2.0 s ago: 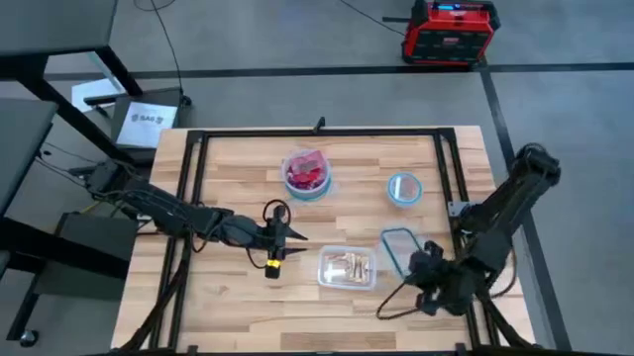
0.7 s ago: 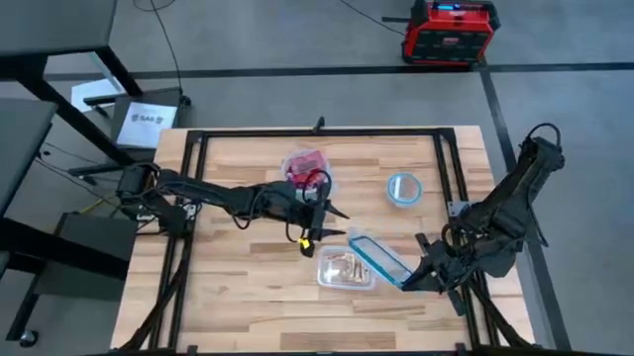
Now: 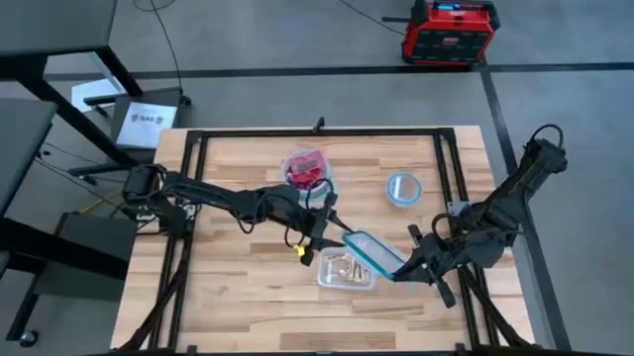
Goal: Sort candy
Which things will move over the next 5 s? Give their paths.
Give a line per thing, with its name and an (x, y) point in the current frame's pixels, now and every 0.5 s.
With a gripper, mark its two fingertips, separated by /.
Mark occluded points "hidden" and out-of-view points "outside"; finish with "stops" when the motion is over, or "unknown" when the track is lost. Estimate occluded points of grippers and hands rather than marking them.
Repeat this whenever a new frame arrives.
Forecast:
clear rectangular lid with blue seal: (375, 254) (366, 257) (353, 249) (346, 253) (344, 256) (345, 259) (350, 266) stops
left gripper: (354, 232)/(346, 245) (351, 240)/(343, 244) (327, 237)/(324, 241) (320, 245)/(318, 249) (322, 255)/(320, 258) (325, 260)/(323, 263) (331, 266)/(329, 268) (329, 267)/(327, 269) stops
right gripper: (393, 275)/(392, 280) (389, 271)/(389, 276) (379, 260)/(378, 263) (390, 245)/(388, 255) (401, 244)/(397, 257) (401, 246)/(397, 259) (400, 244)/(397, 256) (400, 244)/(397, 256) (400, 244)/(397, 256) (398, 246)/(394, 258) (378, 255)/(376, 268)

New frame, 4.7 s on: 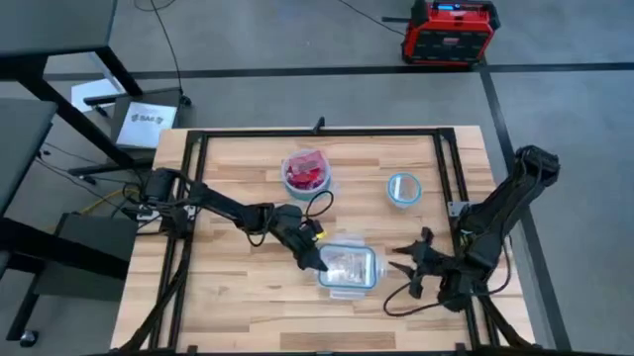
left gripper: (328, 269)/(326, 271) (327, 270)/(324, 272) (325, 266)/(323, 270) (323, 259)/(321, 266) (321, 253)/(320, 262) (327, 251)/(325, 261) (330, 241)/(328, 249) (325, 245)/(323, 253) (325, 246)/(323, 254) (323, 249)/(321, 256) (321, 250)/(319, 257)
right gripper: (392, 249)/(388, 262) (368, 259)/(367, 272) (359, 261)/(358, 274) (359, 258)/(357, 271) (359, 255)/(356, 267) (359, 254)/(356, 266) (360, 254)/(357, 266) (361, 253)/(357, 266) (361, 254)/(357, 266) (370, 252)/(366, 264) (393, 253)/(388, 263)

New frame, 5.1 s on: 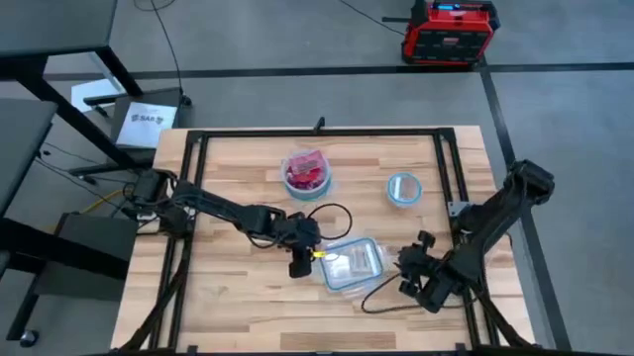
left gripper: (320, 250)/(318, 257) (309, 270)/(307, 277) (319, 279)/(316, 285) (317, 268)/(314, 276) stops
right gripper: (398, 253)/(393, 263) (389, 265)/(384, 276) (380, 265)/(375, 277) stops

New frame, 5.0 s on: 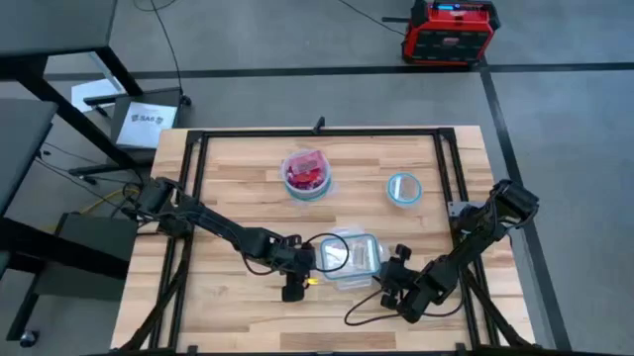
clear rectangular lid with blue seal: (350, 257) (350, 257) (350, 257) (349, 255) (347, 252) (346, 249) (346, 249) (346, 249) (349, 245) (355, 235) (355, 235)
clear rectangular container with candy: (350, 259) (350, 259) (350, 259) (349, 257) (347, 255) (346, 252) (346, 252) (346, 252) (349, 248) (355, 237) (355, 237)
left gripper: (316, 270)/(313, 278) (322, 265)/(319, 273) (328, 260)/(325, 268) (330, 253)/(327, 261) (331, 245)/(328, 253) (332, 237)/(329, 245) (315, 273)/(312, 281) (325, 279)/(322, 287) (330, 265)/(327, 273) (329, 253)/(326, 261) (324, 257)/(321, 264)

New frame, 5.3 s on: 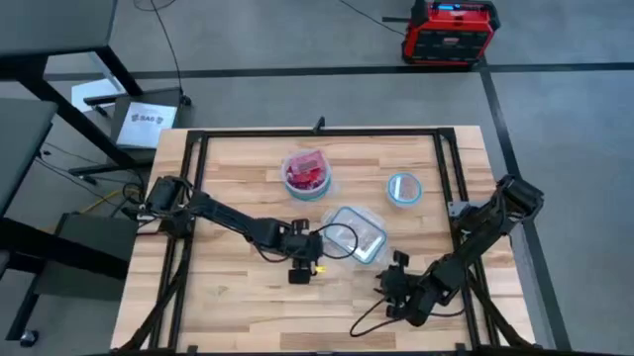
left gripper: (322, 257)/(319, 265) (317, 256)/(314, 264) (311, 256)/(308, 264) (308, 255)/(305, 263) (308, 255)/(305, 263) (308, 255)/(305, 263) (307, 253)/(304, 261) (313, 239)/(310, 247) (316, 232)/(313, 240) (307, 232)/(304, 240) (296, 232)/(294, 240)
right gripper: (375, 277)/(372, 289) (382, 274)/(378, 286) (388, 272)/(384, 283) (391, 267)/(387, 278) (390, 255)/(386, 267) (385, 240)/(382, 253) (376, 238)/(373, 250) (374, 243)/(370, 255) (375, 250)/(372, 261) (364, 242)/(359, 252) (346, 228)/(340, 236)

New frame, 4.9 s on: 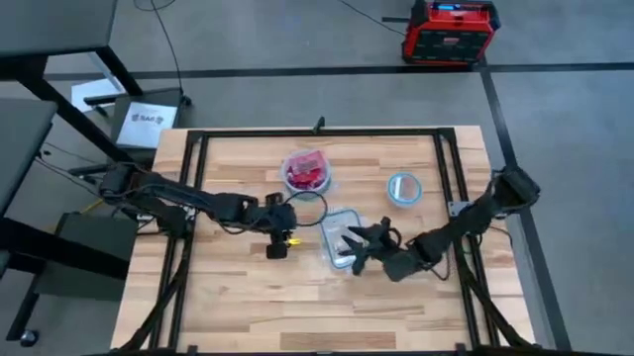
clear rectangular lid with blue seal: (345, 238) (345, 239) (342, 250) (337, 271) (335, 270) (336, 272) (340, 272) (341, 274) (329, 272) (315, 267) (319, 263)
clear rectangular container with candy: (345, 240) (345, 241) (342, 252) (337, 273) (335, 272) (336, 274) (340, 274) (341, 276) (328, 274) (315, 269) (319, 265)
left gripper: (296, 232)/(294, 240) (295, 231)/(293, 238) (295, 232)/(293, 240) (297, 239)/(297, 248) (308, 252)/(306, 261) (311, 260)/(308, 269) (313, 264)/(308, 274) (314, 267)/(309, 277) (312, 261)/(308, 271) (296, 263)/(293, 273) (298, 250)/(295, 260)
right gripper: (348, 227)/(341, 235) (341, 232)/(335, 240) (334, 247)/(331, 255) (329, 269)/(328, 277) (329, 263)/(330, 268) (326, 265)/(328, 270) (343, 257)/(346, 262) (361, 254)/(363, 260) (367, 261)/(366, 268) (360, 258)/(360, 265) (350, 261)/(349, 269)

